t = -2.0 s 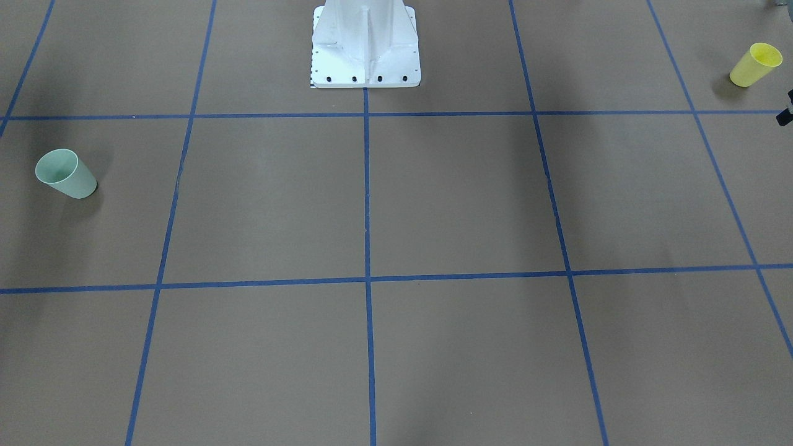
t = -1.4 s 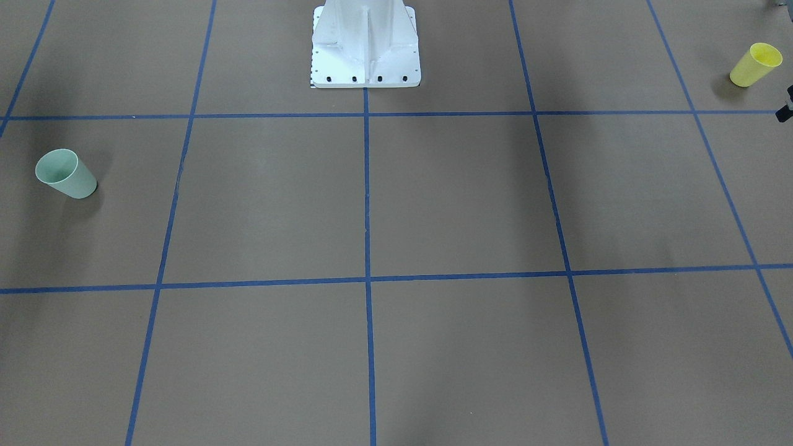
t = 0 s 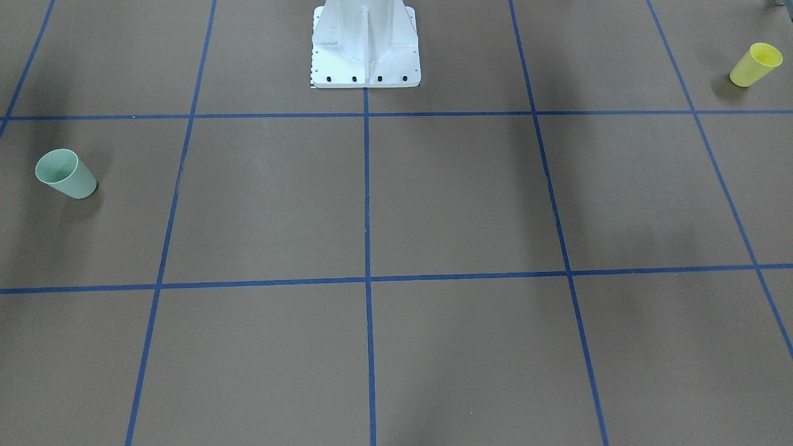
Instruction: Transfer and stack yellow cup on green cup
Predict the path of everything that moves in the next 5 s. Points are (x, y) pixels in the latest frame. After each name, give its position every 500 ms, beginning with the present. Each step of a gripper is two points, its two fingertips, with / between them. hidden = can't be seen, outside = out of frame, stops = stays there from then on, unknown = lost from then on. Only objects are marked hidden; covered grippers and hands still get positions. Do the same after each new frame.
robot's left gripper: outside outside outside/(786, 125) (792, 124)/(757, 141) (769, 128)/(748, 158) (774, 104)/(771, 138) (775, 68)/(787, 100) (740, 53)/(755, 83) (738, 54)/(754, 83) (732, 58)/(748, 85) (742, 58)/(758, 85)

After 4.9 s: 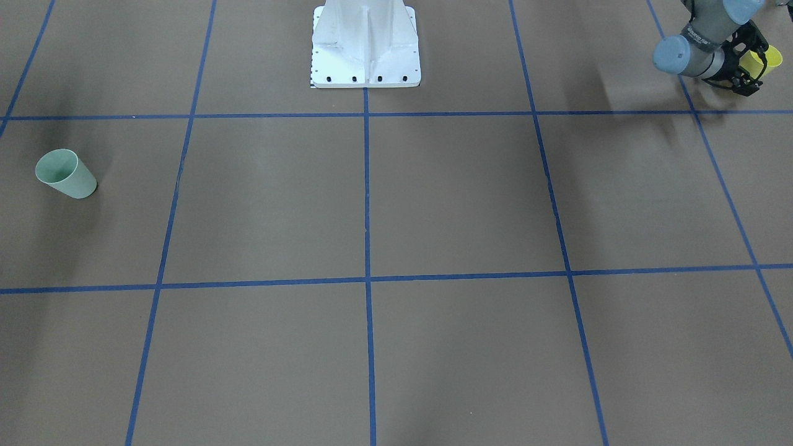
yellow cup: (756, 66) (758, 66) (760, 66) hidden hidden hidden hidden (791, 207) (711, 223) (599, 230) (491, 204)
robot's left gripper: (740, 58)/(757, 85) (745, 59)/(762, 85) (744, 60)/(760, 86) (749, 61)/(762, 83) (792, 46)/outside outside outside outside (731, 252)/(692, 258) (584, 250)/(545, 238) (440, 206)/(413, 184)
robot's right gripper: outside outside outside outside outside outside (8, 161)/outside (23, 167)/outside (46, 177)/outside (105, 184)/(55, 199) (183, 171)/(134, 186)

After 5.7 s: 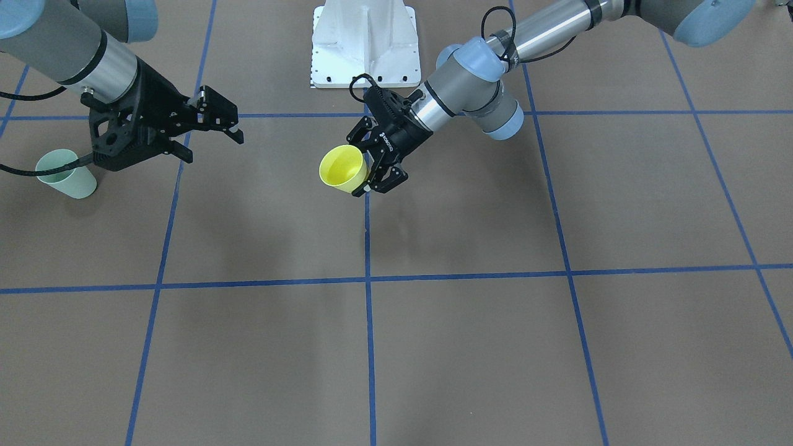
yellow cup: (344, 168) (333, 146) (324, 133) (317, 125) (310, 118) (309, 119) (309, 121) (306, 122) (294, 119) (277, 118) (198, 137)
robot's left gripper: (347, 188)/(336, 162) (328, 158)/(320, 129) (318, 143)/(312, 114) (309, 139)/(304, 111) (309, 142)/(305, 113) (308, 146)/(303, 117) (309, 148)/(304, 120) (309, 151)/(302, 123) (306, 144)/(297, 118) (306, 138)/(301, 123) (307, 137)/(303, 126)
robot's right gripper: (250, 135)/(204, 155) (283, 121)/(240, 143) (296, 116)/(254, 139) (304, 112)/(263, 134) (308, 111)/(270, 131) (305, 119)/(278, 133) (302, 123)/(281, 134) (293, 129)/(289, 130) (288, 122)/(285, 123) (260, 125)/(257, 126) (200, 144)/(198, 144)

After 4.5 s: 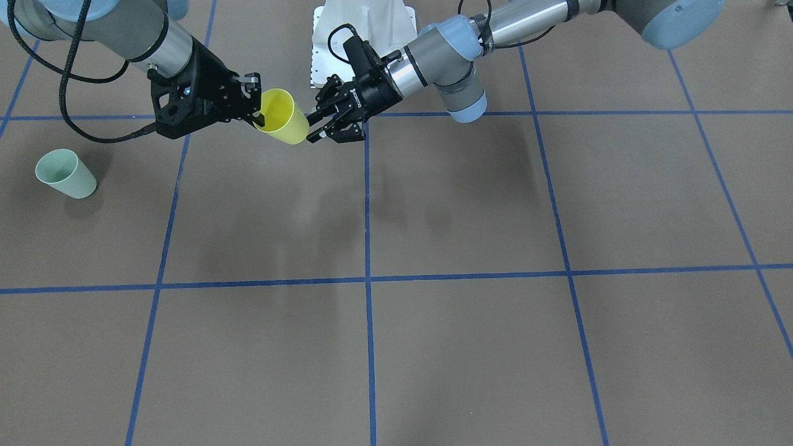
yellow cup: (283, 116) (203, 136) (124, 155) (47, 173) (33, 160) (32, 155) (36, 154) (41, 154) (46, 159) (52, 163) (58, 167)
robot's left gripper: (307, 138)/(301, 122) (306, 136)/(302, 126) (328, 159)/(320, 144) (394, 207)/(366, 174) (435, 243)/(401, 211) (439, 245)/(404, 214) (446, 246)/(411, 215) (451, 245)/(416, 215) (456, 245)/(421, 215) (533, 267)/(491, 242) (701, 299)/(645, 285)
robot's right gripper: (261, 125)/(259, 126) (209, 141)/(207, 142) (78, 170)/(75, 169) (6, 169)/(4, 169) outside (3, 147)/(0, 147) (10, 149)/(8, 149) (12, 155)/(10, 154) (19, 156)/(6, 155) (29, 154)/outside (4, 175)/outside

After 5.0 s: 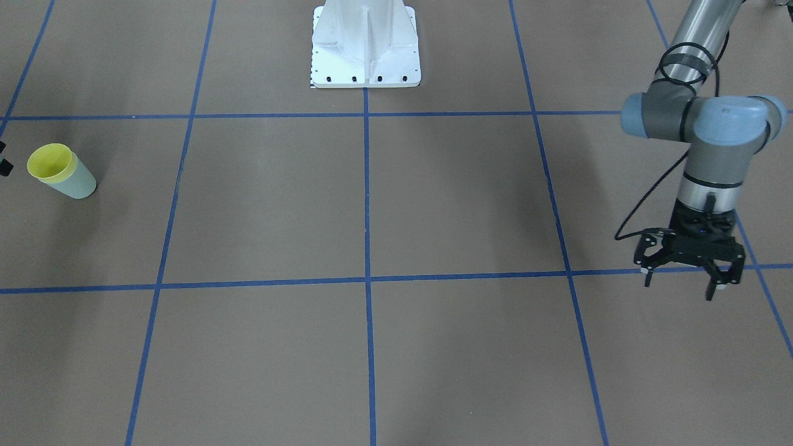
robot's left gripper: (702, 299)/(646, 285) outside/(739, 256) outside/(791, 197) outside outside outside outside stops
robot's right gripper: (3, 176)/outside outside outside outside outside outside outside outside outside stops

